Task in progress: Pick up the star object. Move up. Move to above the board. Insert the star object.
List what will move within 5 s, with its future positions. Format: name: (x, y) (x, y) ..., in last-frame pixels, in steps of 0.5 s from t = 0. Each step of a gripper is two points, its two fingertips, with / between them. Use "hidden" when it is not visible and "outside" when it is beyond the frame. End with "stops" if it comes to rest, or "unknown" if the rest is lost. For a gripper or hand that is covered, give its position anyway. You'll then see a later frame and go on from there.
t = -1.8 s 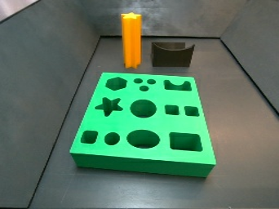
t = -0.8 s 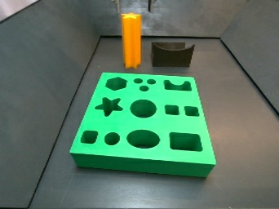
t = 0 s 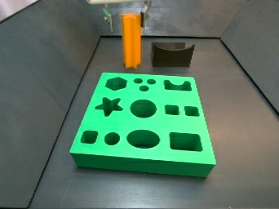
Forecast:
orange star peg: (132, 41) (132, 41) (131, 42) (130, 42) (129, 41) (125, 31) (122, 22) (120, 13) (122, 8) (124, 3) (130, 0)
gripper: (142, 28)/(115, 31) (141, 33)/(115, 37) (134, 34)/(123, 36) (134, 34)/(122, 36) (133, 34)/(122, 36) (134, 26)/(122, 28) (130, 13)/(117, 14) outside outside outside outside

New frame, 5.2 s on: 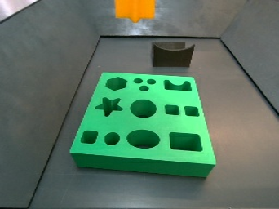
orange star peg: (135, 0) (129, 0) (125, 8) (121, 18) (118, 28) (115, 35) (112, 40) (112, 47) (112, 54) (112, 60) (109, 64)
gripper: outside outside outside outside (133, 5)/(107, 3) (130, 15)/(105, 13) (128, 21)/(103, 19) (125, 26)/(101, 23) (123, 33)/(100, 31) (126, 50)/(104, 47) (121, 57)/(100, 54)

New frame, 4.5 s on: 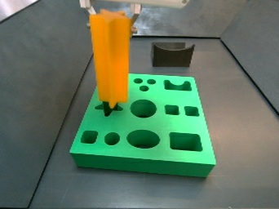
orange star peg: (112, 60) (109, 64) (106, 69) (105, 70) (107, 73) (108, 78) (107, 83) (105, 88) (107, 89) (109, 89) (109, 89)
gripper: (126, 50)/(104, 47) (121, 57)/(100, 54) (120, 59)/(99, 56) (119, 60)/(98, 58) (121, 61)/(100, 59) (122, 71)/(103, 69) (117, 79)/(99, 77) (118, 80)/(100, 79) (122, 82)/(103, 81) stops

